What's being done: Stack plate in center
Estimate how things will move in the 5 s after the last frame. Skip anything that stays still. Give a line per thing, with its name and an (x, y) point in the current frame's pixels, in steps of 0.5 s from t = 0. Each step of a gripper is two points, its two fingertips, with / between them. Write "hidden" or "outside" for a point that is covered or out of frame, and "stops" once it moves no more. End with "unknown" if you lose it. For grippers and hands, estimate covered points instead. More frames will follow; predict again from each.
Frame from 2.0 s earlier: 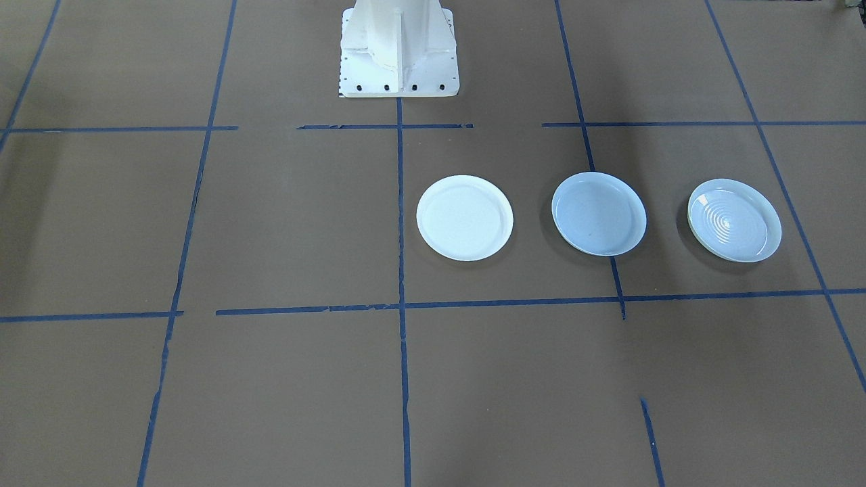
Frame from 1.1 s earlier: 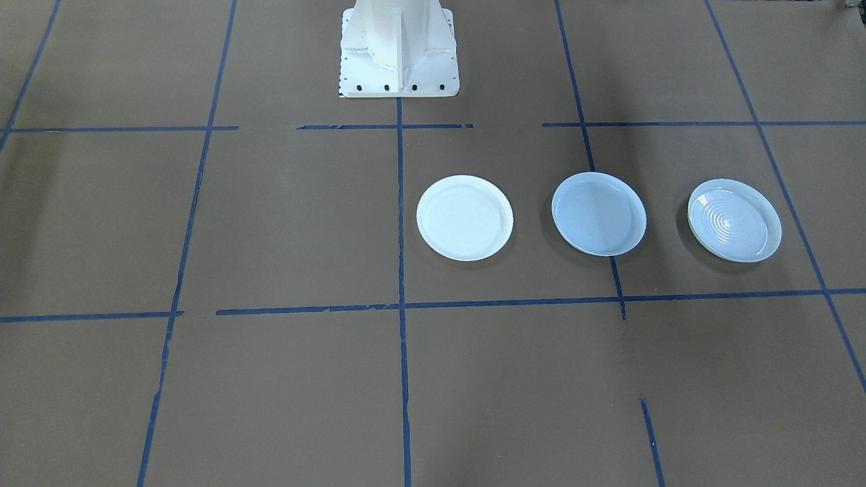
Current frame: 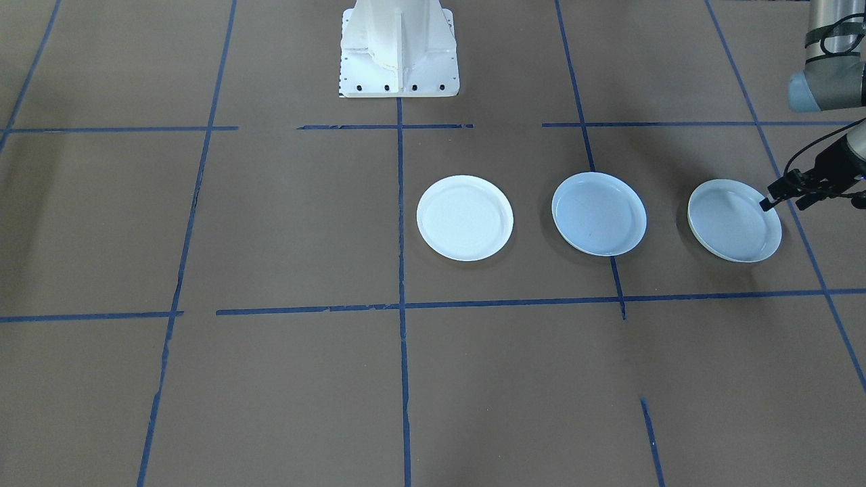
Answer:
light blue plate: (735, 221) (725, 213) (716, 206) (693, 204) (660, 205) (627, 207) (611, 210) (598, 214) stops
black robot gripper: (760, 202)/(765, 210) (755, 199)/(758, 206) (749, 197)/(752, 203) (727, 195)/(730, 201) (693, 193)/(697, 199) (659, 191)/(663, 198) (621, 184)/(626, 192) (582, 177)/(588, 185) (547, 184)/(553, 192) (512, 191)/(517, 198) (492, 194)/(497, 201)

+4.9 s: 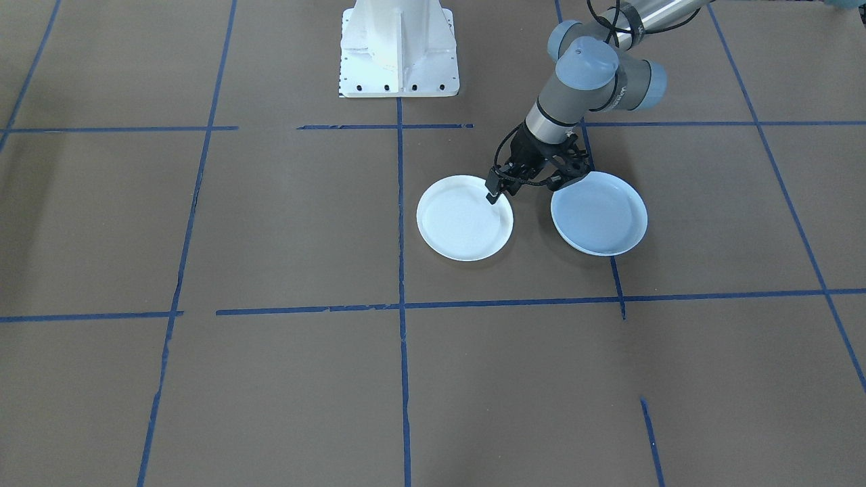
white plate: (464, 218) (475, 210) (486, 203) (506, 199) (547, 203) (589, 207) (602, 209) stops
black robot gripper: (487, 196)/(492, 203) (504, 190)/(509, 197) (520, 184)/(525, 191) (544, 182)/(548, 188) (585, 187)/(589, 194) (625, 193)/(629, 199) (657, 191)/(661, 198) (682, 184)/(687, 192) outside outside outside

